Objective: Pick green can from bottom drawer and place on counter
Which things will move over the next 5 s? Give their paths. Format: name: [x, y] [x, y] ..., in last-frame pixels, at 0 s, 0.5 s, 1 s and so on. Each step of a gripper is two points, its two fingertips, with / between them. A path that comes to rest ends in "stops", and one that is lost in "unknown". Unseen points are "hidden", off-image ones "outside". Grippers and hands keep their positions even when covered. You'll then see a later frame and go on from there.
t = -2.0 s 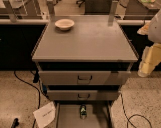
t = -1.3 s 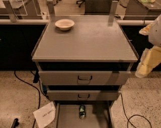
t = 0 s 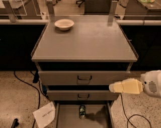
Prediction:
robot gripper: [110, 88]/[142, 76] [106, 98]/[136, 88] [100, 102]/[127, 93] [93, 103]/[116, 94] [90, 106]/[112, 98] [89, 111]/[111, 104] [87, 115]/[109, 110] [86, 113]/[108, 109] [86, 111]/[106, 107] [81, 110]/[101, 106] [79, 110]/[97, 106]

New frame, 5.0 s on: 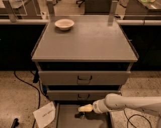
robot gripper: [79, 110]/[97, 106] [78, 109]/[95, 106] [76, 108]/[93, 106] [75, 109]/[91, 107] [74, 110]/[91, 108] [73, 111]/[89, 108] [72, 112]/[87, 109] stops

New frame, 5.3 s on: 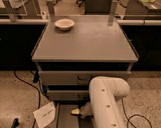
green can: [83, 112] [83, 112] [83, 112] [83, 112] [82, 112] [82, 112] [83, 114] [85, 115] [88, 116] [89, 115] [86, 111]
robot gripper: [71, 112]/[87, 110] [73, 113]/[88, 110] [74, 113]/[89, 111] [77, 114]/[87, 112] [78, 114]/[86, 112] [79, 114]/[86, 112] [80, 116]/[86, 113] [83, 118]/[89, 115] [86, 119]/[92, 116] [86, 119]/[93, 116] [83, 116]/[91, 113]

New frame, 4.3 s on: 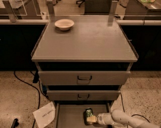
green can: [90, 116] [87, 112] [85, 108] [79, 109] [75, 112] [73, 112] [72, 106] [70, 95] [67, 78] [69, 76] [74, 67]
robot gripper: [87, 120]/[94, 117] [84, 116]/[92, 114] [81, 113]/[90, 111] [74, 117]/[85, 112] [70, 120]/[82, 114] [68, 121]/[80, 113] [67, 115]/[80, 107] [65, 104]/[79, 95] [61, 87]/[77, 78] [63, 85]/[79, 76] [68, 77]/[84, 68]

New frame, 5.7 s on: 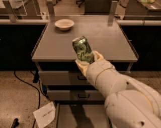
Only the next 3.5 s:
green can: [84, 51] [89, 44] [94, 40] [92, 38] [91, 35] [89, 33] stops
robot gripper: [77, 61]/[94, 53] [83, 56]/[99, 46] [89, 51]/[103, 42] [88, 48]/[101, 40] [87, 45]/[99, 37] [86, 42]/[98, 36] stops

